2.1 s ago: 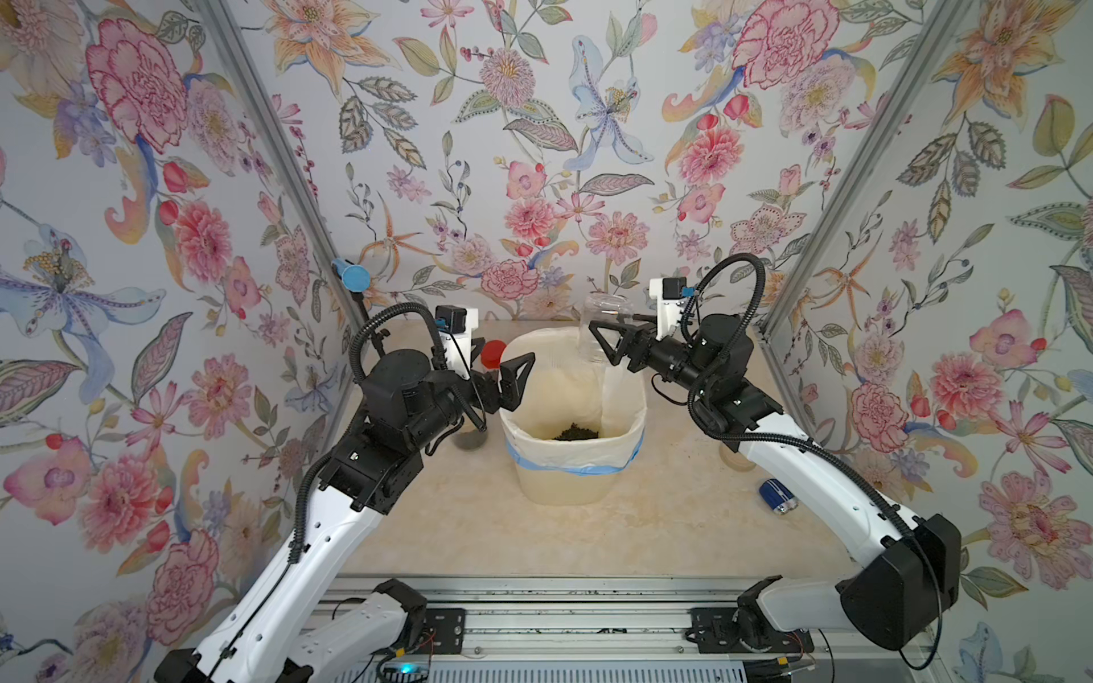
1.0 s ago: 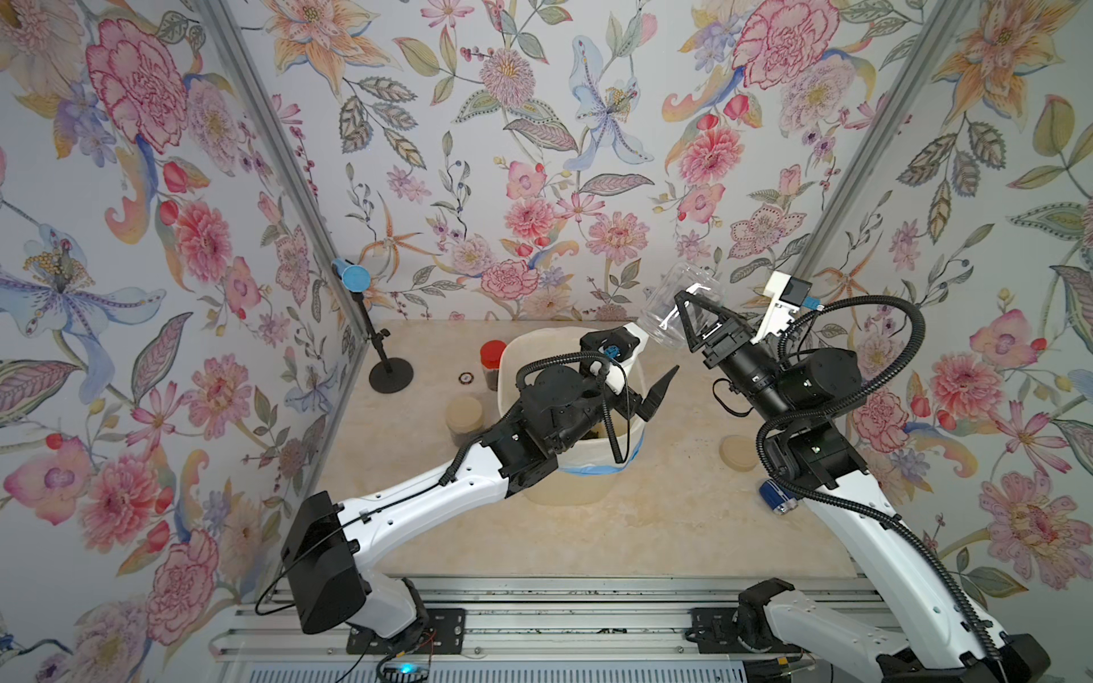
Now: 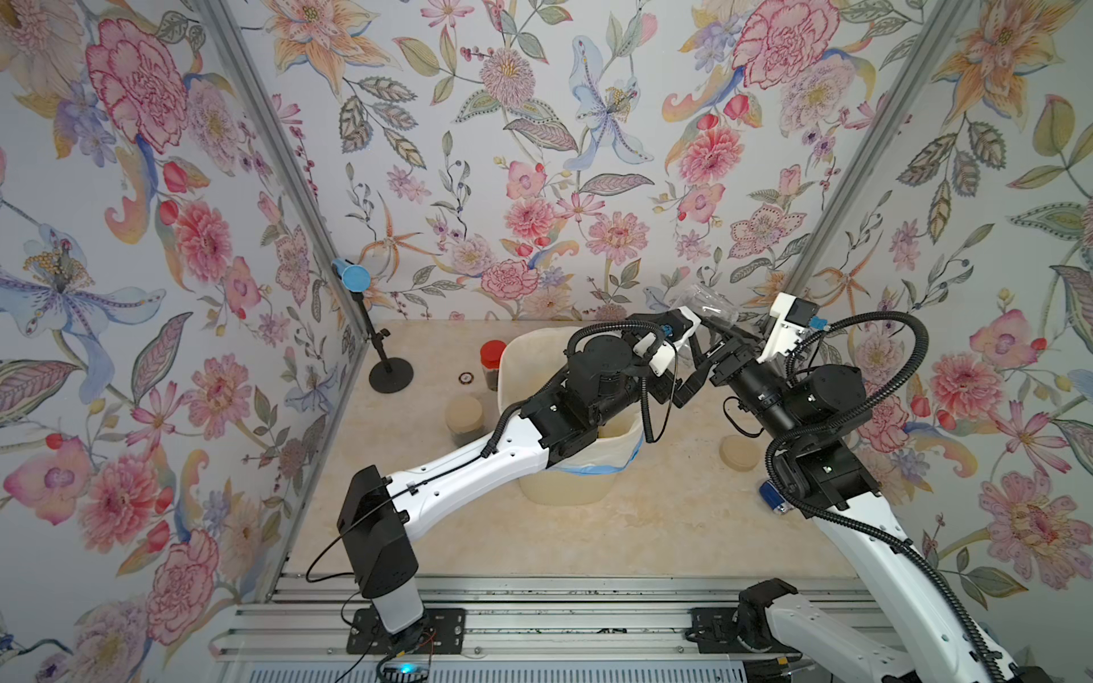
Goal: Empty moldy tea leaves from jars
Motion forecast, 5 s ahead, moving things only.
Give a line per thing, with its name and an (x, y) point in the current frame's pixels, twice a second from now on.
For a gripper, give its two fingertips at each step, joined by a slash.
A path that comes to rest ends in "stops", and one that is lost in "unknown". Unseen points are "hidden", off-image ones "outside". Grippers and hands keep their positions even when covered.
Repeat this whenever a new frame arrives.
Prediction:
empty clear glass jar: (697, 323) (697, 326) (692, 332) (683, 333) (657, 323) (585, 328) (484, 355) (450, 392) (432, 415) (421, 431) (415, 443)
robot's left gripper: (671, 318)/(715, 360) (674, 320)/(713, 357) (670, 330)/(707, 368) (661, 321)/(699, 359) (648, 315)/(687, 351) (555, 305)/(604, 338) (454, 354)/(508, 374) (425, 398)/(477, 409) (415, 427)/(461, 427) (409, 448)/(452, 440) (412, 474)/(453, 464)
robot's right gripper: (688, 314)/(709, 319) (690, 317)/(710, 321) (696, 317)/(719, 325) (733, 304)/(752, 314) (761, 302)/(777, 315) (738, 319)/(755, 333) (727, 323)/(741, 336) (711, 325)/(724, 338) (701, 335)/(712, 348) (697, 342)/(705, 355) (700, 347)/(705, 361)

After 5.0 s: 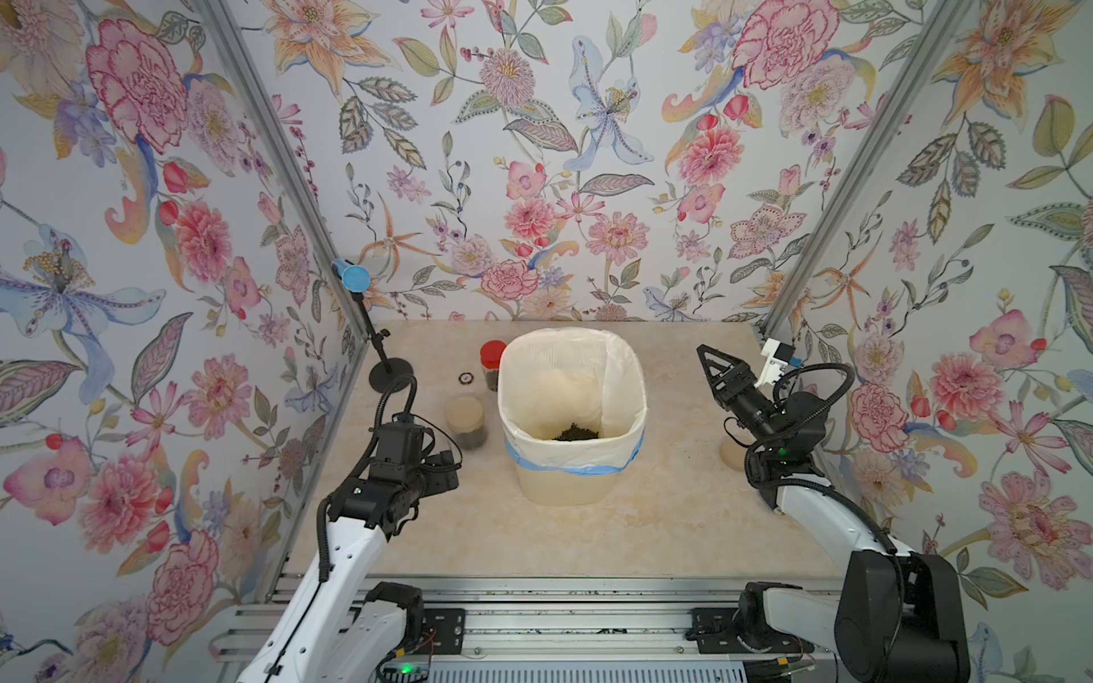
robot's left gripper: (411, 475)/(452, 464) (399, 456)/(438, 444) (401, 457)/(438, 443) (398, 455)/(433, 441) (398, 444)/(433, 431) (397, 434)/(431, 421) (396, 443)/(431, 430) (392, 463)/(429, 448) (394, 472)/(432, 458) (389, 461)/(431, 446) (386, 440)/(427, 424)

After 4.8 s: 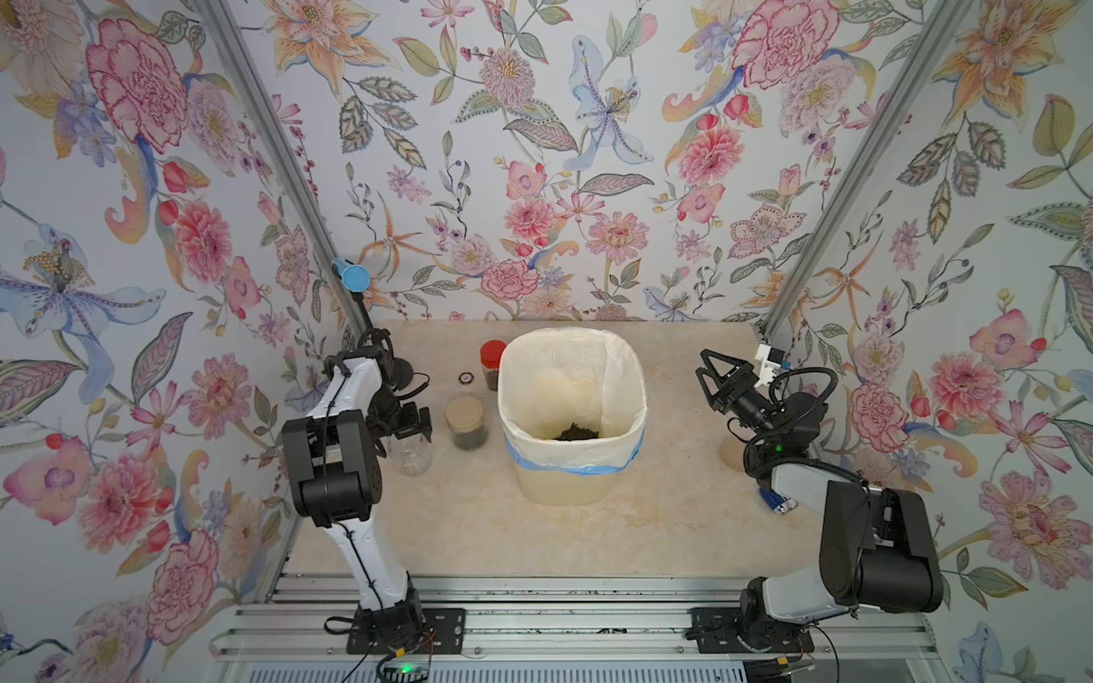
robot's left gripper: (387, 455)/(429, 440) (386, 424)/(429, 410) (433, 422)/(476, 414) (445, 404)/(486, 397) (451, 408)/(493, 404) (451, 404)/(492, 402) (446, 401)/(489, 400) (435, 414)/(477, 412) (437, 427)/(479, 425) stops
robot's right gripper: (703, 352)/(698, 370) (695, 354)/(695, 370) (688, 357)/(701, 373) (685, 374)/(702, 389) (680, 385)/(697, 401) (680, 389)/(697, 405) (678, 392)/(694, 408) stops

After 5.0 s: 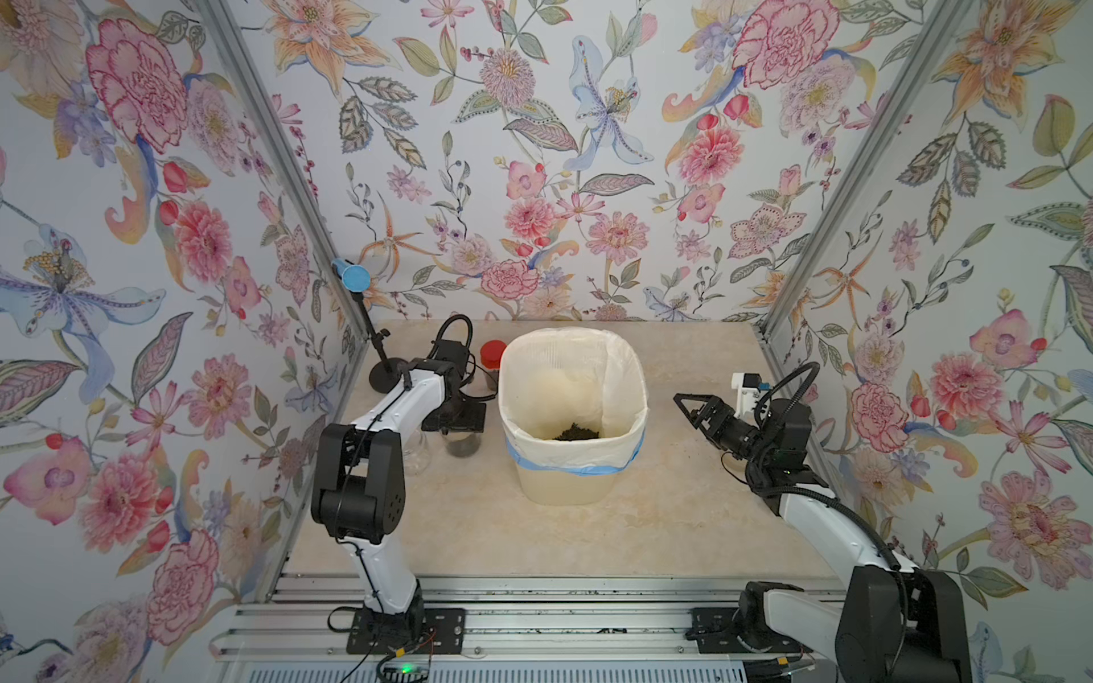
tea jar with beige lid: (461, 429) (457, 422) (452, 407) (448, 386) (462, 372) (505, 358) (565, 353) (586, 359) (606, 364) (611, 368) (616, 372)
robot's left gripper: (443, 428)/(478, 429) (442, 425)/(479, 425) (428, 405)/(469, 405) (424, 385)/(467, 380) (433, 371)/(476, 364) (483, 357)/(526, 356) (539, 345)/(582, 349) (566, 344)/(608, 349) (581, 354)/(623, 360) (583, 358)/(625, 365) (589, 361)/(629, 368)
robot's right gripper: (676, 397)/(691, 413) (673, 399)/(688, 414) (647, 373)/(673, 368) (604, 377)/(631, 356) (558, 404)/(583, 362) (549, 406)/(574, 357) (563, 395)/(599, 344) (583, 398)/(620, 348) (590, 394)/(627, 346) (592, 390)/(624, 349) (600, 396)/(632, 353)

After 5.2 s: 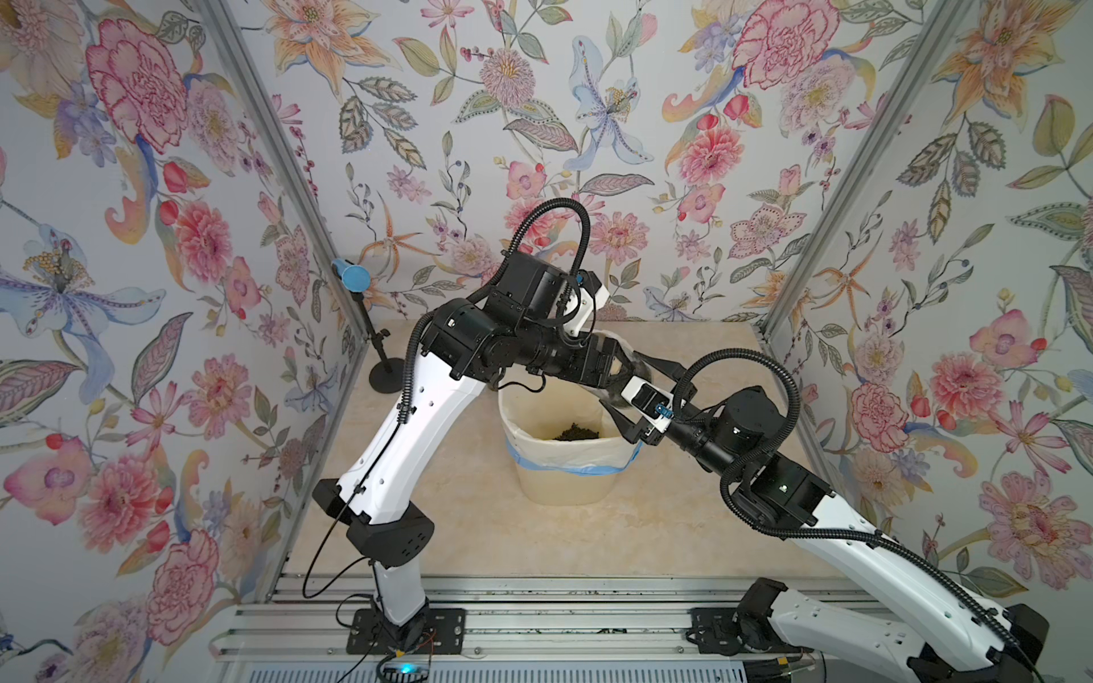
tea jar with beige lid: (618, 372) (615, 372) (616, 374) (617, 374) (617, 374) (617, 376) (622, 379) (642, 377) (661, 377) (676, 383) (692, 389)
robot's left gripper: (591, 363)/(630, 370) (589, 361)/(627, 370) (589, 363)/(627, 372) (591, 363)/(628, 372) (593, 358)/(634, 368) (593, 347)/(634, 358) (578, 332)/(619, 342) (559, 340)/(597, 344) (613, 338)/(651, 346) (636, 341)/(672, 344) (629, 353)/(667, 358)
robot's right gripper: (603, 399)/(634, 355) (601, 402)/(635, 354) (595, 400)/(628, 353) (597, 397)/(628, 354) (599, 398)/(629, 354) (599, 399)/(629, 355) (602, 399)/(632, 357) (613, 394)/(646, 353) (651, 398)/(691, 363) (677, 399)/(721, 367) (674, 410)/(717, 378)

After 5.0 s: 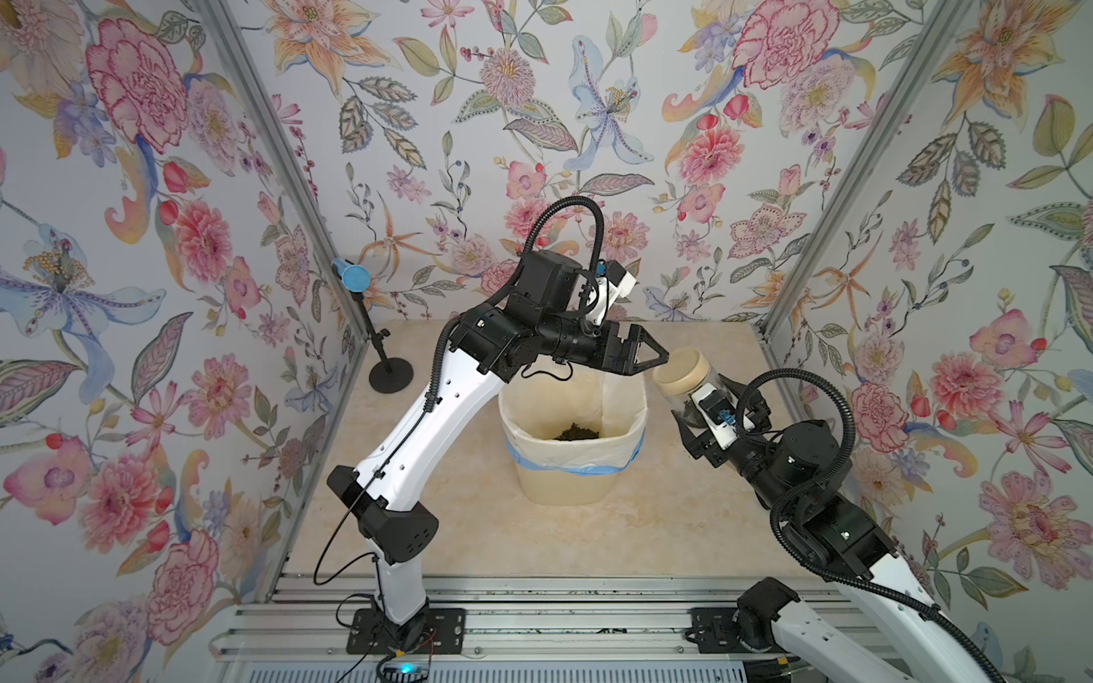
tea jar with beige lid: (692, 389) (700, 385) (709, 381) (717, 377) (723, 375) (725, 374) (728, 373) (730, 372) (731, 372) (725, 374) (718, 375)
robot's left gripper: (629, 353)/(667, 358) (643, 365)/(682, 372) (642, 338)/(682, 357) (673, 336)/(713, 345) (690, 340)/(724, 348) (701, 347)/(733, 354) (704, 343)/(734, 351) (707, 343)/(739, 353) (711, 342)/(740, 354) (710, 338)/(731, 355) (706, 338)/(720, 355)
robot's right gripper: (674, 410)/(717, 378) (667, 418)/(707, 383) (676, 406)/(720, 375) (690, 391)/(740, 369) (695, 389)/(745, 368) (694, 389)/(744, 368) (697, 387)/(747, 367) (697, 387)/(747, 367) (697, 388)/(747, 368) (690, 388)/(736, 367) (685, 390)/(728, 368)

